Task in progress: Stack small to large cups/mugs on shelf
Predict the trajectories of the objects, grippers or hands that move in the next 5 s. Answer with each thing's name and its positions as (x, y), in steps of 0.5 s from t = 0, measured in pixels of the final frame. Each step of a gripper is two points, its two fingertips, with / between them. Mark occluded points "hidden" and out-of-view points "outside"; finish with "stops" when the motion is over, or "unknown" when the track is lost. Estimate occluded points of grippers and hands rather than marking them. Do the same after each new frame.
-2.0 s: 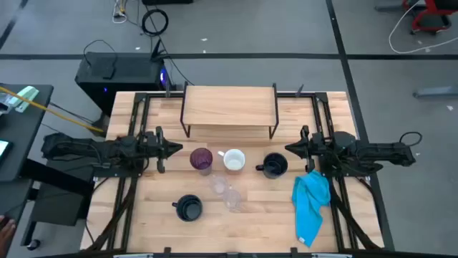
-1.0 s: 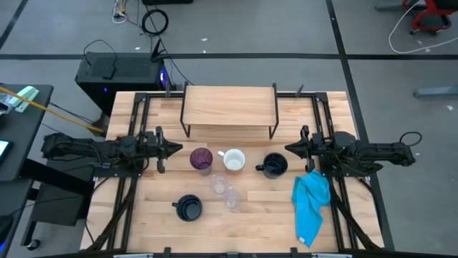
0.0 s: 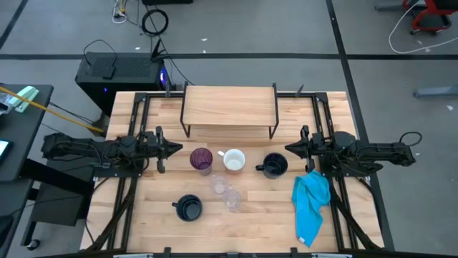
robot's left gripper: (183, 146)/(183, 147) (183, 145)/(183, 146) (181, 142)/(181, 143) (178, 142)/(178, 143) (181, 144)/(181, 144) (183, 148)/(183, 149) (183, 145)/(185, 150) (188, 141)/(192, 148) (192, 145)/(196, 152) (193, 147)/(197, 153) (195, 150)/(197, 152)
robot's right gripper: (284, 148)/(284, 147) (284, 148)/(284, 147) (284, 148)/(284, 147) (285, 147)/(285, 146) (288, 142)/(288, 141) (289, 137)/(288, 136) (283, 133)/(283, 133) (282, 133)/(282, 133) (277, 134)/(277, 133) stops

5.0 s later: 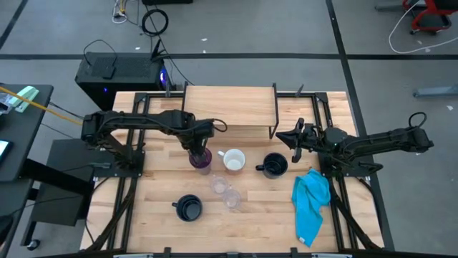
purple translucent cup: (201, 161) (200, 161) (198, 157) (194, 132) (194, 118) (197, 108) (195, 107) stops
robot's left gripper: (195, 150)/(197, 152) (196, 152)/(196, 152) (194, 145)/(195, 146) (188, 121)/(188, 121) (187, 107)/(187, 108) (190, 99)/(190, 99) (188, 101)/(188, 101) (187, 97)/(188, 97) stops
robot's right gripper: (275, 134)/(275, 133) (275, 134)/(275, 133) (275, 134)/(275, 133) (275, 134)/(275, 133) (275, 134)/(275, 133) (275, 134)/(275, 133) (275, 134)/(275, 133) (263, 123)/(263, 122) (238, 107)/(239, 105) (217, 108)/(221, 93) (206, 116)/(208, 98)

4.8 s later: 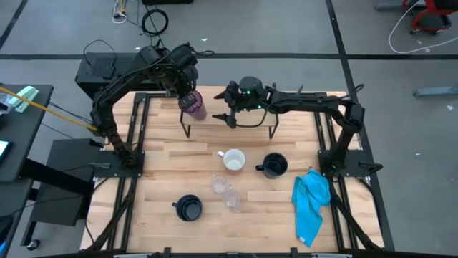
robot's left gripper: (187, 96)/(187, 96) (187, 96)/(187, 96) (188, 95)/(188, 95) (187, 95)/(188, 96) (185, 89)/(190, 98) (182, 78)/(187, 88) (174, 94)/(179, 103) (174, 105)/(177, 115) (177, 118)/(178, 127) stops
robot's right gripper: (211, 116)/(213, 98) (201, 119)/(202, 101) (193, 119)/(194, 101) (193, 118)/(193, 101) (193, 116)/(194, 100) (193, 112)/(195, 97) (191, 115)/(192, 99) (191, 116)/(192, 100) stops

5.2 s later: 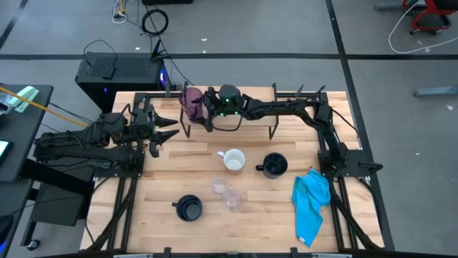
robot's left gripper: (178, 121)/(179, 129) (178, 122)/(179, 130) (178, 122)/(179, 130) (178, 122)/(179, 130) (178, 122)/(179, 130) (178, 122)/(179, 130) (176, 122)/(177, 130) (176, 130)/(177, 138) stops
robot's right gripper: (189, 118)/(192, 101) (194, 120)/(195, 103) (202, 117)/(204, 100) (203, 114)/(207, 97) (200, 113)/(204, 96) (200, 113)/(204, 96) (200, 112)/(204, 94) (211, 123)/(213, 105) (220, 156)/(217, 139) (233, 171)/(230, 154) (246, 170)/(239, 159)

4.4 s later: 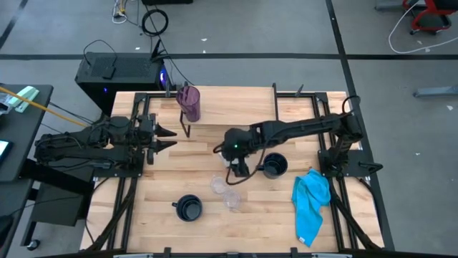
white and terracotta mug: (233, 161) (233, 161) (233, 161) (233, 161) (234, 158) (227, 154) (218, 141) (223, 125) (232, 109) (237, 105) (236, 105)
robot's right gripper: (228, 169)/(226, 152) (246, 171)/(239, 158) (246, 169)/(239, 161) (245, 168)/(241, 164) (241, 167)/(241, 166) (234, 163)/(234, 163) (226, 152)/(226, 151) (224, 131)/(224, 131) (235, 118)/(235, 118) (240, 116)/(240, 115) (240, 115)/(240, 111)

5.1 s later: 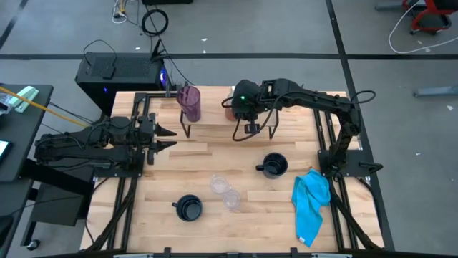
white and terracotta mug: (235, 105) (235, 106) (235, 107) (235, 107) (234, 106) (229, 106) (225, 105) (223, 106) (220, 107) stops
robot's right gripper: (240, 115)/(240, 111) (236, 115)/(236, 108) (243, 112)/(243, 100) (254, 110)/(256, 100) (247, 114)/(248, 104) (240, 112)/(241, 103) (236, 112)/(237, 103) (233, 113)/(234, 104) (231, 112)/(231, 103) (230, 111)/(230, 102) (231, 116)/(232, 108)

